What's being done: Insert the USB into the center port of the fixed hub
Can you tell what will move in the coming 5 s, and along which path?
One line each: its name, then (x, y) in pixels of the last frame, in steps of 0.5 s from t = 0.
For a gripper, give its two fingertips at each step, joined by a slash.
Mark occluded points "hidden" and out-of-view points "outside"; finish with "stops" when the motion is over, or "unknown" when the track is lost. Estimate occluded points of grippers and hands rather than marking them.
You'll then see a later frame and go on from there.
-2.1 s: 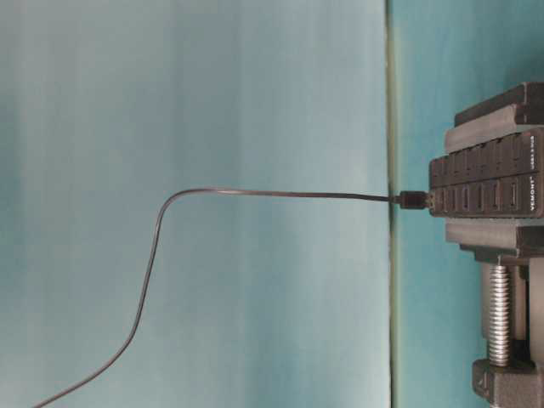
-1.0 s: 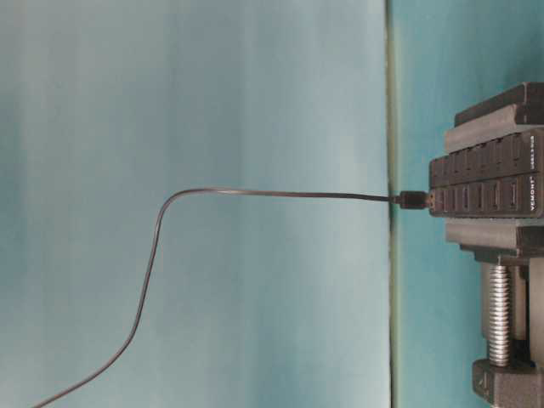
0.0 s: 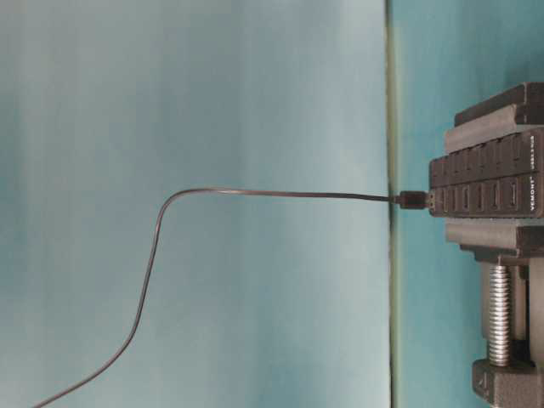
robot's right gripper: outside (286, 22)/(286, 22) (318, 89)/(318, 89) (363, 130)/(363, 130) (386, 161)/(386, 161) (392, 170)/(392, 170) (395, 171)/(387, 169) (404, 201)/(371, 189) (410, 206)/(376, 193) (421, 214)/(387, 201) (412, 214)/(391, 205)

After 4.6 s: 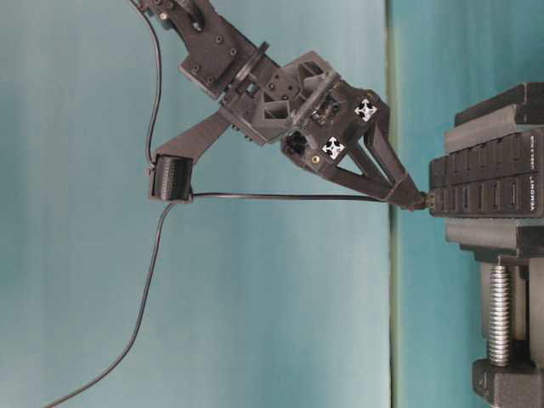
black USB plug with cable: (416, 201) (416, 201) (416, 201) (416, 201) (400, 203) (368, 205) (370, 204) (372, 203) (378, 203) (385, 202) (405, 200)
robot's right gripper: (421, 214)/(388, 201) (412, 214)/(392, 205) (418, 214)/(403, 208) (412, 212)/(408, 210) (403, 214)/(399, 212) (361, 210)/(358, 209) (371, 211)/(368, 210) (364, 212)/(361, 211) (365, 214)/(362, 213) (369, 213)/(365, 213) (406, 210)/(403, 209)

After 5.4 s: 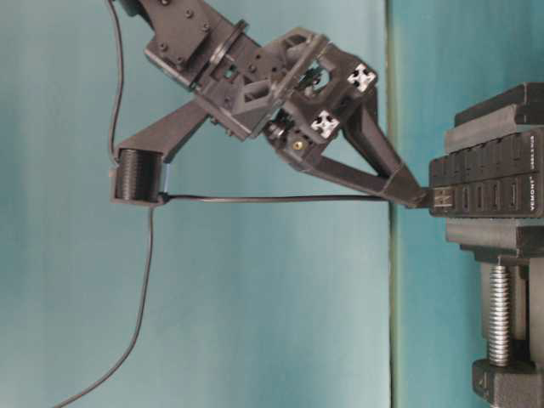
black USB plug with cable: (423, 198) (429, 198) (435, 198) (440, 199) (442, 201) (445, 201) (449, 201) stops
robot's right gripper: (416, 209)/(413, 209) (430, 208)/(426, 208) (435, 208)/(431, 208) (443, 207)/(439, 207) (452, 207)/(447, 207) (462, 199)/(457, 199) (467, 195)/(462, 195) (478, 191)/(473, 191) stops

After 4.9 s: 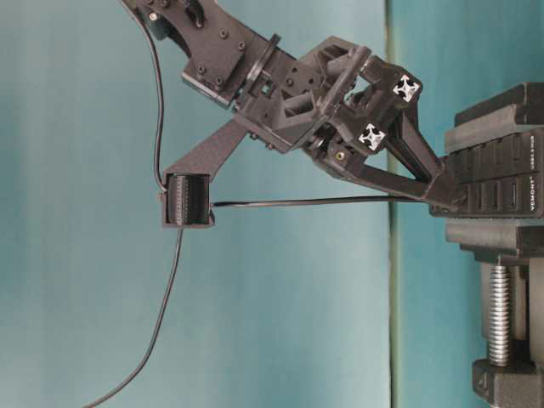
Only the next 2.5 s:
robot's right gripper: (480, 194)/(474, 194) (507, 194)/(469, 193) (499, 193)/(460, 192) (495, 192)/(456, 192) (460, 197)/(426, 194) (435, 196)/(405, 193)

